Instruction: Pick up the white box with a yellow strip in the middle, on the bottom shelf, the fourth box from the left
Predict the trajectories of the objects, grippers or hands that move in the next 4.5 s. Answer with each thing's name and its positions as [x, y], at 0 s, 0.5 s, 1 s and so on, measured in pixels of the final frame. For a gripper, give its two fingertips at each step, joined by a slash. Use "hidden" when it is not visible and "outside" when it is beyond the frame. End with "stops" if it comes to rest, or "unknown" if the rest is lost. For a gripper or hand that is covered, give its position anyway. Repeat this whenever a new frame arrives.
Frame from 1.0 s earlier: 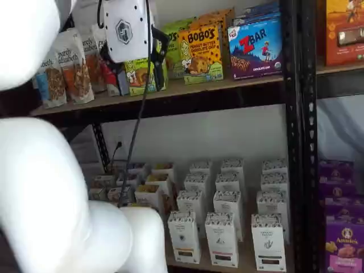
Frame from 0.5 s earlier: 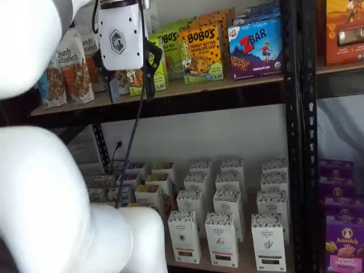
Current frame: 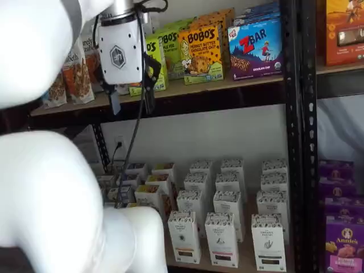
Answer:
gripper: [117, 108]/[149, 107] [120, 123]/[151, 123] [123, 134]/[152, 136] [126, 156]/[152, 157] [126, 172]/[151, 174] [138, 176]/[161, 177] [149, 190]/[170, 190] [150, 205]/[171, 207] [156, 210]/[176, 210] [164, 208]/[183, 209]

